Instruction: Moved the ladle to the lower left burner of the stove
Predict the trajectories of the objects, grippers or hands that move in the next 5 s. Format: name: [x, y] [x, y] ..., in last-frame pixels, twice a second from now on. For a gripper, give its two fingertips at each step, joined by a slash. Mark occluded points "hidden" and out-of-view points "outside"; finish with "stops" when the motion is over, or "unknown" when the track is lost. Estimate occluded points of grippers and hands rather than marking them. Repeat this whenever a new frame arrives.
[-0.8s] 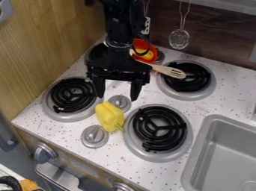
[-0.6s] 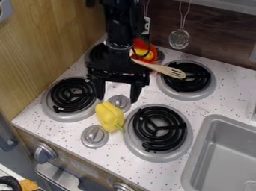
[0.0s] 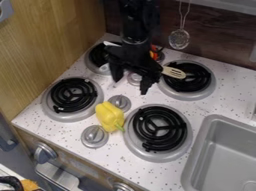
black robot gripper: [116, 82]/[143, 94] [139, 72]/[152, 90] [157, 65]/[159, 83] [166, 63]/[163, 80] [166, 64]/[163, 80] [164, 65]/[160, 81] [162, 66]/[158, 81] [161, 67]/[158, 81] [159, 68]/[157, 78] [159, 71]/[157, 79] [161, 65]/[159, 72]

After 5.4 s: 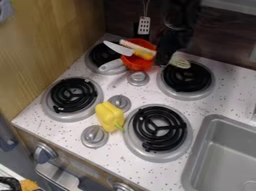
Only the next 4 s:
wooden slotted spatula: [157, 54] [126, 71] [90, 78] [78, 82] [67, 85] [70, 94] [73, 99] stops
black robot gripper: [164, 58]/[162, 65] [135, 74]/[134, 81] [99, 81]/[101, 87] [83, 84]/[87, 89] [67, 87]/[74, 92] [62, 90]/[82, 95] [61, 84]/[88, 90] [70, 67]/[96, 75] [87, 67]/[112, 73]

